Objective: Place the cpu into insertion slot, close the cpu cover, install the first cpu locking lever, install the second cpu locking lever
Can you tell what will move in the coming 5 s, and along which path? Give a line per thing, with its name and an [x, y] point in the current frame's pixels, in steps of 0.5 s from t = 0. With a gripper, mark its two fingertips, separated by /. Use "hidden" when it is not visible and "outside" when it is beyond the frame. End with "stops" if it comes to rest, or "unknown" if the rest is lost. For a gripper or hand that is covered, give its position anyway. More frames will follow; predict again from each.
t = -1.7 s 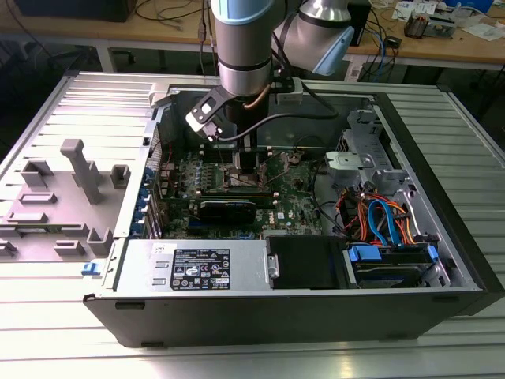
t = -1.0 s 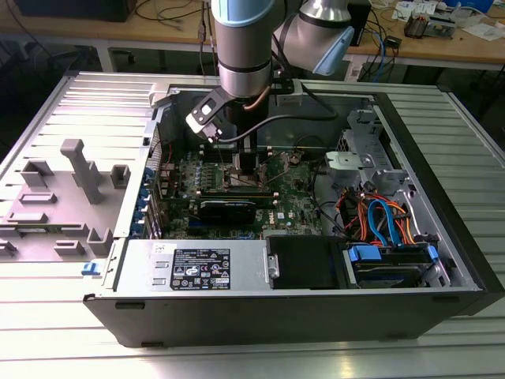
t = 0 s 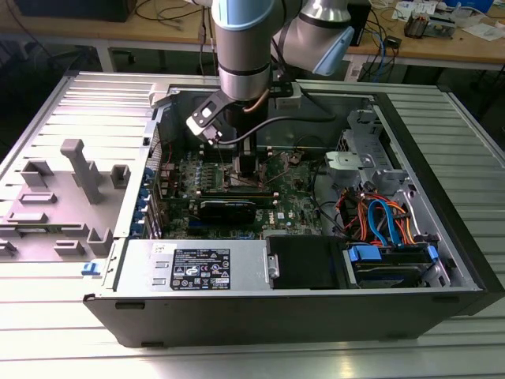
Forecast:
gripper: [247, 175]/[247, 159] [247, 178]/[246, 162] [247, 180]/[246, 164] [247, 182]/[246, 166] stops

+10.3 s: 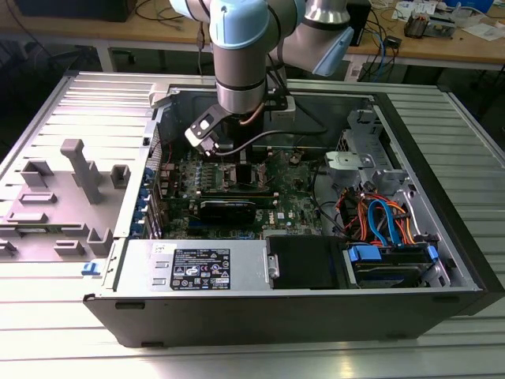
gripper: [244, 185]/[244, 165] [244, 183]/[243, 162] [243, 177]/[243, 162] [243, 168]/[243, 166] [243, 167]/[243, 167] [243, 167]/[243, 167] [243, 167]/[243, 167] [243, 165]/[243, 165] [243, 162]/[243, 162] [243, 160]/[243, 160] [243, 158]/[243, 157]

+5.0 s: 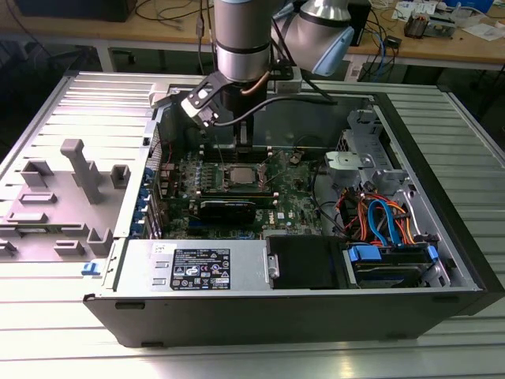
gripper: [243, 158]/[243, 157] [243, 155]/[243, 155] [243, 153]/[243, 152] [244, 151]/[244, 151] [244, 149]/[244, 149] [244, 148]/[244, 148] [247, 148]/[247, 148] [249, 148]/[249, 148] [251, 148]/[251, 148] [253, 148]/[253, 148] [255, 148]/[255, 148]

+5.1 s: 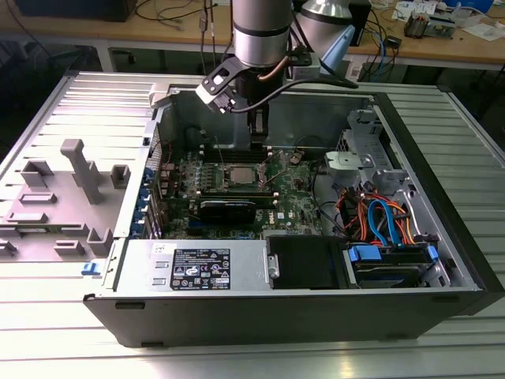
gripper: [256, 148]/[256, 148] [258, 149]/[258, 148] [260, 149]/[260, 148] [261, 149]/[261, 148] [264, 149]/[264, 148] [268, 149]/[268, 149] [270, 149]/[270, 149] [272, 149]/[272, 149] [273, 149]/[273, 149] stops

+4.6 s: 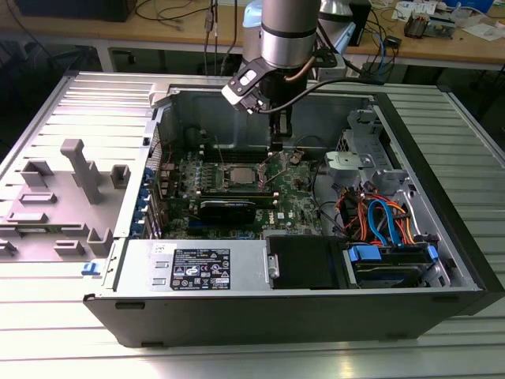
gripper: [276, 149]/[275, 149] [277, 149]/[277, 149] [279, 149]/[279, 149] [281, 149]/[281, 149] [283, 149]/[283, 149] [284, 149]/[284, 149] [286, 149]/[286, 149] [287, 149]/[287, 149] stops

